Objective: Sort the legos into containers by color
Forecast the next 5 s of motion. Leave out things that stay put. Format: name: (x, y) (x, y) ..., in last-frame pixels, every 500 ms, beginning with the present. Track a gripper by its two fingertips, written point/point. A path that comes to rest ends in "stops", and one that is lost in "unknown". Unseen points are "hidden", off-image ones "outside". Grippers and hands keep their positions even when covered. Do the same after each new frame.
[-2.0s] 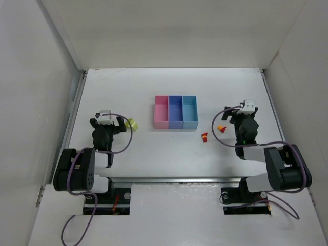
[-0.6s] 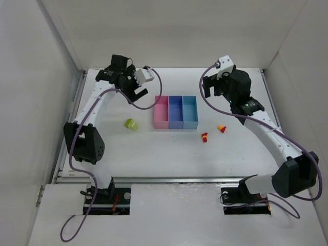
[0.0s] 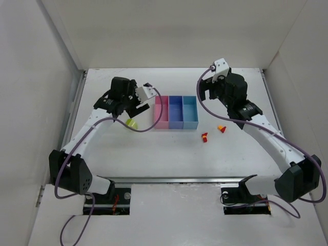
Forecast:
robot's left gripper: (129, 93)/(138, 108) (119, 108)/(126, 120) (127, 104)/(126, 122) (132, 113)/(126, 129) (132, 115)/(128, 128) (134, 120)/(132, 126) (137, 112)/(135, 125) (144, 117)/(138, 130) (145, 120)/(141, 127) (146, 119)/(144, 125) (142, 115)/(142, 121)
robot's right gripper: (198, 87)/(215, 79) (187, 97)/(202, 89) (183, 104)/(197, 95) (182, 106)/(196, 97) (182, 107)/(196, 98) (182, 108)/(196, 99) (183, 109)/(196, 100) (183, 112)/(196, 104) (183, 114)/(196, 106) (182, 114)/(195, 106) (182, 112)/(195, 104)

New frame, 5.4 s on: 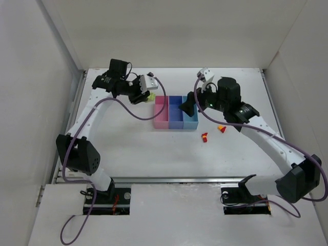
pale lime lego brick: (152, 97) (160, 96) (165, 99) (167, 100) (168, 101) (171, 100) (184, 97) (190, 113) (191, 120) stops
green lego brick: (149, 97) (157, 95) (162, 99) (166, 104) (170, 112) (179, 123) (192, 132) stops
pale lime lego brick: hidden (154, 95) (159, 98) (163, 104) (167, 112) (176, 123) (190, 135) (192, 137) stops
robot's left gripper: (147, 93)/(148, 100) (162, 96)/(162, 103) (165, 98)/(165, 105) (164, 100)/(165, 107) (166, 105)/(166, 112) (161, 110)/(161, 114) (156, 118)/(157, 122) (152, 110)/(154, 116) (153, 110)/(155, 116) (140, 90)/(150, 108) (145, 92)/(156, 110)
robot's right gripper: (179, 106)/(190, 96) (168, 102)/(175, 90) (165, 103)/(168, 97) (166, 104)/(169, 99) (167, 108)/(171, 104) (168, 103)/(171, 100) (185, 98)/(190, 96) (187, 111)/(193, 111) (186, 107)/(199, 106) (186, 128)/(202, 127) (192, 128)/(208, 128)

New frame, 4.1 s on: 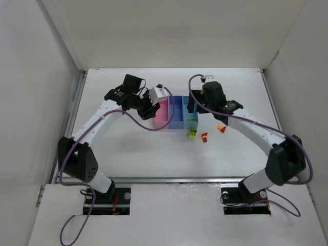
robot's left gripper: (153, 109)/(155, 116) (138, 86)/(150, 105) (144, 91)/(156, 108) (143, 94)/(156, 110) (141, 93)/(155, 109) (141, 94)/(155, 110) (141, 94)/(155, 110) (142, 95)/(156, 111) stops
robot's right gripper: (188, 107)/(202, 106) (187, 130)/(203, 129) (194, 129)/(211, 129) (203, 136)/(212, 135) (202, 140)/(209, 139) (195, 136)/(210, 134) (187, 133)/(201, 132) (187, 131)/(199, 130) (186, 131)/(197, 130) (185, 133)/(197, 133) (184, 136)/(196, 134)

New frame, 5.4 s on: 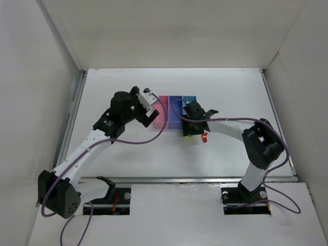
green lego brick: (189, 134) (188, 134) (186, 131) (187, 116) (188, 100) (188, 87) (186, 88) (184, 89) (182, 91) stops
pale lime lego brick: (188, 137) (187, 136) (185, 133) (185, 117) (186, 101) (186, 88) (183, 89) (181, 90) (180, 92) stops
robot's left gripper: (142, 98)/(156, 115) (142, 98)/(156, 115) (143, 98)/(156, 115) (146, 100)/(157, 116) (158, 86)/(168, 103) (170, 80)/(178, 99) (173, 77)/(182, 98) (177, 79)/(182, 92) (179, 84)/(183, 93) (178, 85)/(181, 93) (178, 87)/(181, 94)
robot's right gripper: (185, 135)/(193, 133) (184, 134)/(192, 132) (181, 130)/(190, 128) (180, 122)/(189, 120) (183, 88)/(189, 91) (187, 79)/(191, 85) (183, 80)/(188, 86) (180, 83)/(185, 89) (179, 84)/(184, 89) (177, 85)/(182, 90) (175, 84)/(184, 92)

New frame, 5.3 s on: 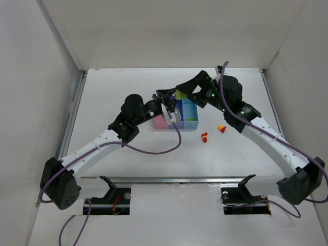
green lego brick: (181, 95) (173, 101) (172, 99) (174, 99) (186, 102) (194, 105) (191, 106) (189, 107) (189, 110) stops
pale lime lego brick: (178, 96) (170, 102) (170, 101) (169, 101) (166, 104) (163, 106) (160, 107) (164, 105) (174, 100) hidden hidden
robot's left gripper: (176, 89)/(179, 96) (168, 99)/(168, 104) (167, 97)/(168, 101) (167, 96)/(168, 101) (169, 103)/(169, 107) (162, 104)/(162, 109) (158, 105)/(159, 110) (158, 105)/(158, 110) (159, 104)/(159, 110) (189, 98)/(190, 105) (190, 108)/(193, 113)
robot's right gripper: (177, 86)/(187, 94) (175, 96)/(185, 104) (171, 95)/(176, 100) (170, 95)/(172, 98) (186, 102)/(188, 105) (194, 98)/(197, 101) (185, 102)/(191, 102) (187, 102)/(193, 102) (184, 103)/(197, 103) (213, 85)/(227, 89) (218, 92)/(232, 98)

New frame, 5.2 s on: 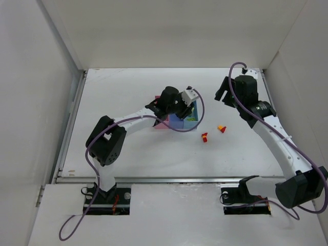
robot's left gripper: (188, 107)/(191, 112) (184, 101)/(193, 112) (168, 82)/(178, 91) (164, 91)/(173, 101) (164, 91)/(173, 101) (165, 93)/(173, 103) (165, 97)/(173, 108) stops
robot's right gripper: (217, 93)/(232, 98) (216, 94)/(230, 98) (203, 127)/(216, 127) (199, 137)/(208, 137) (200, 137)/(201, 137) (199, 123)/(201, 122) (208, 127)/(210, 127) (205, 137)/(215, 138) (201, 129)/(211, 131) (198, 130)/(205, 131) (200, 131)/(202, 131)

